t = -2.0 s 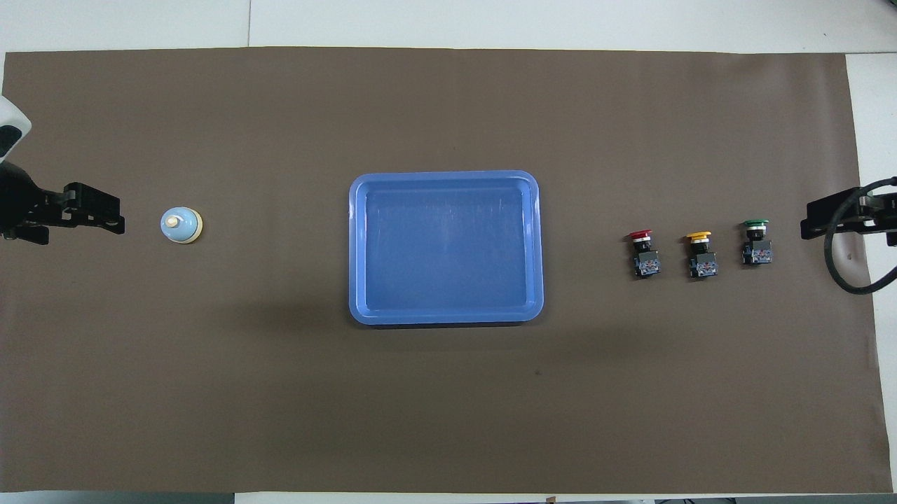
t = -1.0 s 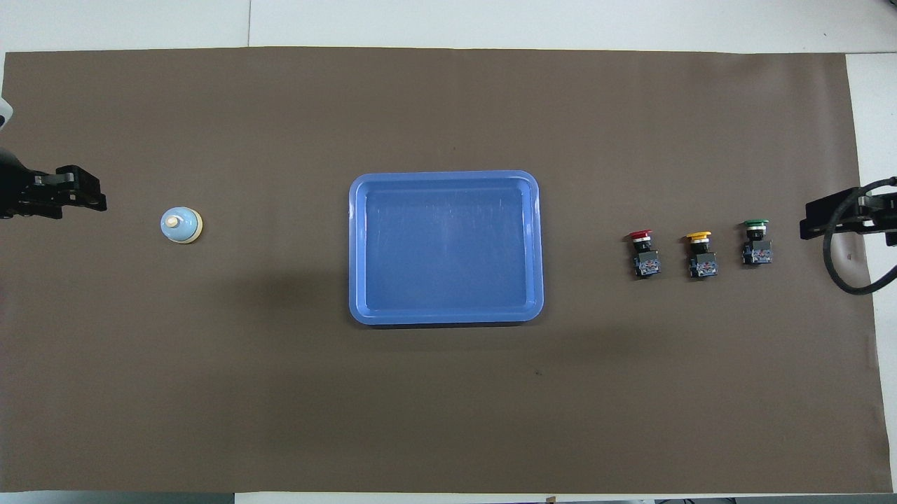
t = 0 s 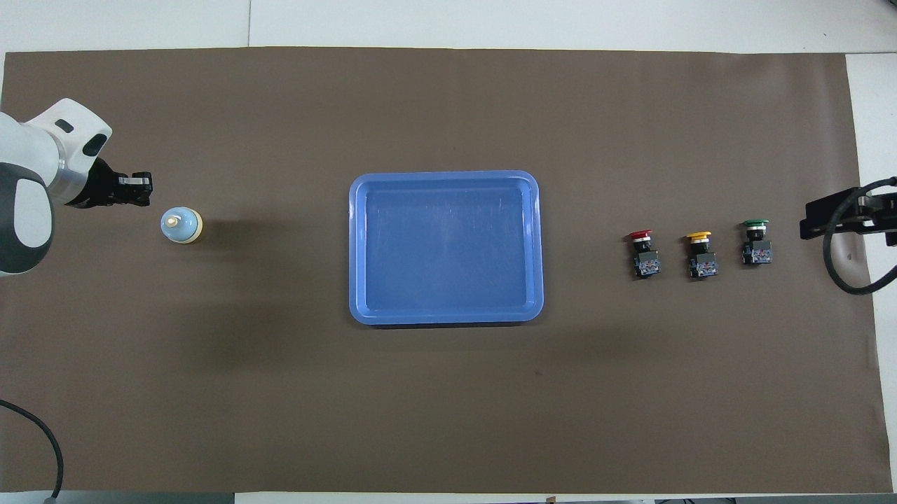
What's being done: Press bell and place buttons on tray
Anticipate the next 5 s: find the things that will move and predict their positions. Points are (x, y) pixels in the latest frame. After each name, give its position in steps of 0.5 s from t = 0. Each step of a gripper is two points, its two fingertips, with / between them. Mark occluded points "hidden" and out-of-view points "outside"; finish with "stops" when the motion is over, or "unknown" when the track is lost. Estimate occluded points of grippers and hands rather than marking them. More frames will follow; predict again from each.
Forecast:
robot's left gripper: (145, 197)/(145, 197) (161, 213)/(160, 214) (163, 218)/(163, 218) (151, 206)/(151, 206) (156, 208)/(155, 208) (168, 218)/(167, 218) (170, 218)/(167, 219) (173, 210)/(128, 215) (126, 238)/(59, 245) (128, 249)/(59, 254) (128, 253)/(59, 258)
robot's right gripper: (890, 235)/(808, 229) (890, 235)/(808, 229) (890, 235)/(808, 229) (890, 235)/(808, 229) outside/(824, 228) outside/(830, 228) outside/(834, 228) outside/(844, 231) outside/(858, 218) (865, 206)/(803, 197) (816, 216)/(761, 219)

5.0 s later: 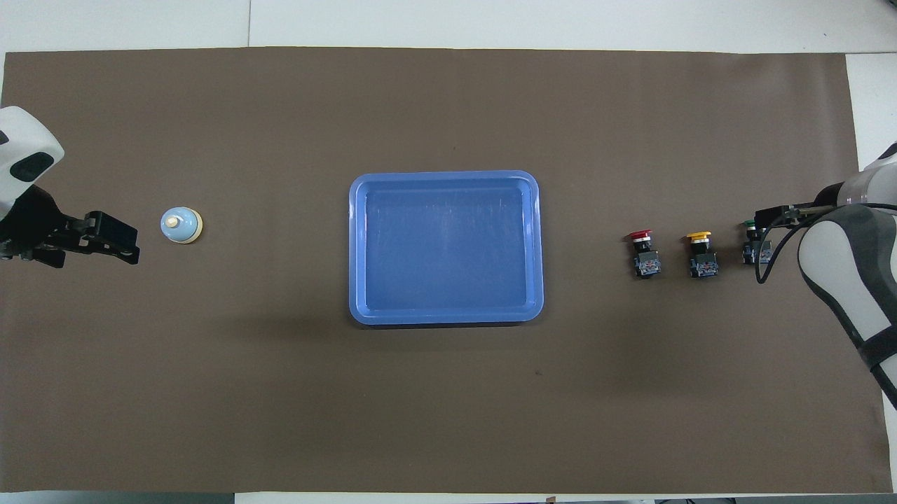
green push button: (757, 242) (757, 242) (757, 242) (752, 243) (746, 234) (581, 229) (502, 248) stops
robot's left gripper: (127, 253)/(58, 258) (122, 252)/(52, 257) (117, 224)/(47, 229) stops
robot's right gripper: (816, 216)/(761, 221) (801, 227)/(750, 237) (784, 229)/(735, 237) (760, 233)/(732, 235) (739, 214)/(722, 212) (576, 219)/(558, 213) (511, 244)/(494, 239) (556, 234)/(508, 221) (717, 212)/(665, 204) (734, 234)/(685, 229) (728, 246)/(681, 242)

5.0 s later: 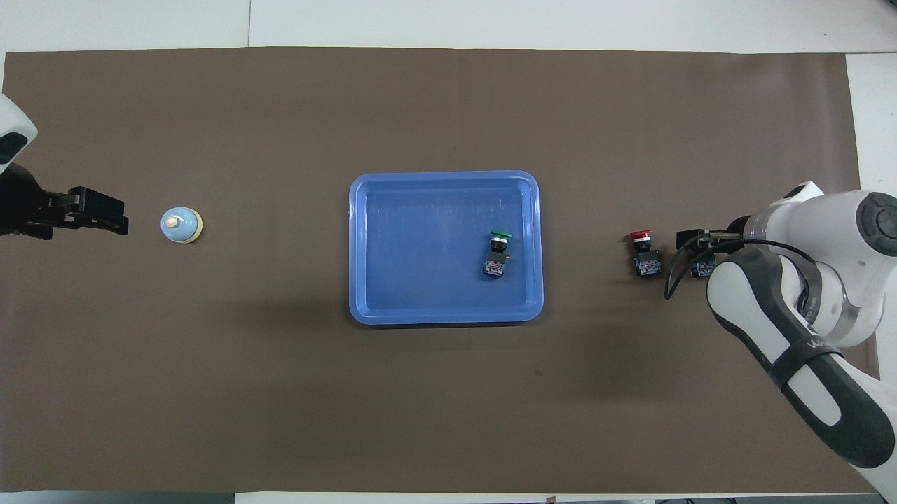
yellow push button: (702, 255) (698, 251) (617, 219) (501, 235) (451, 252) (451, 252) (451, 252) (451, 252) (451, 252) (451, 252) hidden
red push button: (645, 253) (645, 253) (645, 253) hidden (645, 253) (645, 253) (645, 253) (645, 253) (645, 253) (599, 231) (441, 237)
robot's right gripper: (728, 245)/(681, 241) (709, 246)/(688, 245) (632, 213)/(610, 206) (489, 246)/(467, 238) (464, 252)/(445, 244) (538, 230)/(488, 214) (657, 209)/(606, 205) (664, 238)/(616, 241) (653, 250)/(619, 251) (610, 231)/(589, 225) (457, 242)/(436, 232)

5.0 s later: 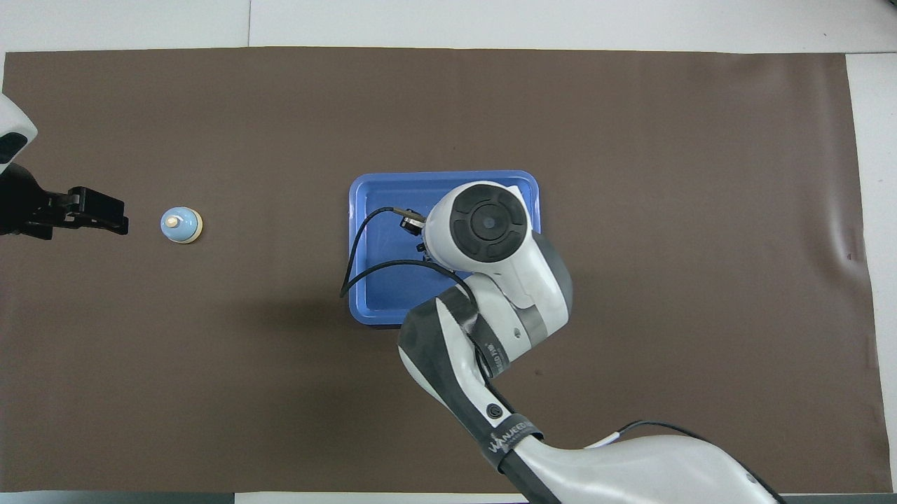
robot's right gripper: (450, 244)/(429, 235) (437, 256)/(417, 247) (466, 247)/(419, 226) (586, 213)/(529, 196) (779, 236)/(712, 233) outside/(843, 252) outside/(847, 238) stops

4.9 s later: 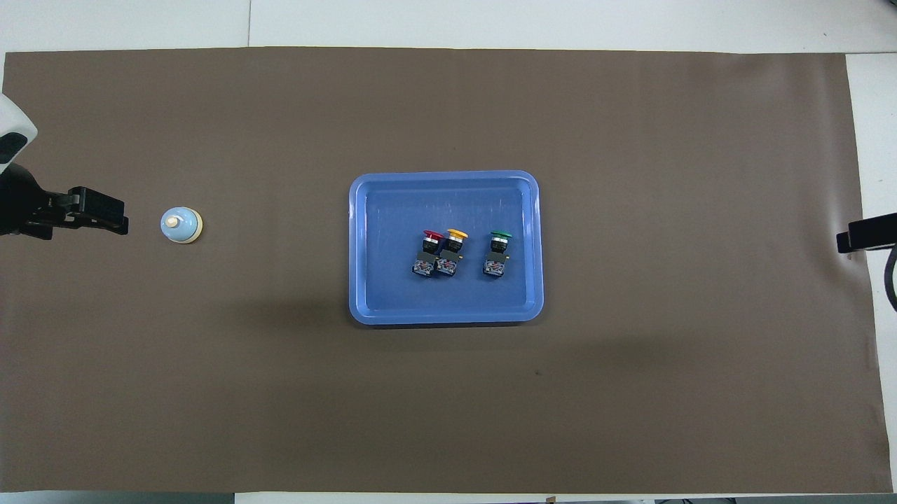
robot's left gripper: (116, 223)/(45, 229) (112, 216)/(74, 220) (144, 214)/(143, 214) (170, 211)/(169, 211) (174, 214)/(174, 214) (134, 203)/(131, 203) (96, 215)/(35, 221) (107, 248)/(35, 255) (105, 236)/(33, 241) (105, 210)/(33, 215) (101, 205)/(29, 211)

